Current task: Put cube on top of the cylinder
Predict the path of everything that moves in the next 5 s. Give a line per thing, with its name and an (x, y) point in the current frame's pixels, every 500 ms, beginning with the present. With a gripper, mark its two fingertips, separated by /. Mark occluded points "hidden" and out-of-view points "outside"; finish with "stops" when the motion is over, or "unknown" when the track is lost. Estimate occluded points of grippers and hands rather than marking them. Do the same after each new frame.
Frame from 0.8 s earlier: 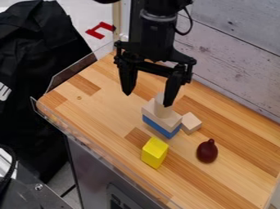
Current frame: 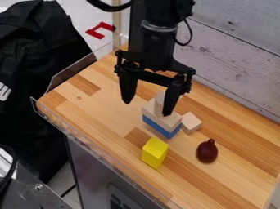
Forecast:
yellow cube: (154, 153) (154, 153) (154, 153) (154, 153) (154, 153) (154, 153) (157, 130) (161, 104) (163, 89) (165, 74) (163, 76)
black robot gripper: (127, 103)/(166, 116) (123, 118)/(162, 132) (133, 133)/(172, 149) (134, 147)/(171, 163) (132, 157)/(168, 172) (136, 163)/(162, 173) (141, 141)/(166, 150) (145, 116)/(171, 125) (147, 101)/(172, 109) (148, 85)/(173, 94) (147, 86)/(171, 95)

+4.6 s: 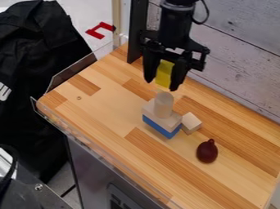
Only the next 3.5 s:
yellow cube: (165, 72) (163, 77) (160, 82) (160, 85) (161, 86) (162, 88) (165, 92) (165, 92)
black robot gripper: (149, 82)/(173, 91) (146, 87)/(170, 96) (144, 92)/(168, 101) (143, 95)/(167, 104) (144, 97)/(168, 105) (145, 98)/(171, 107) (143, 100)/(180, 112) (143, 79)/(182, 91)

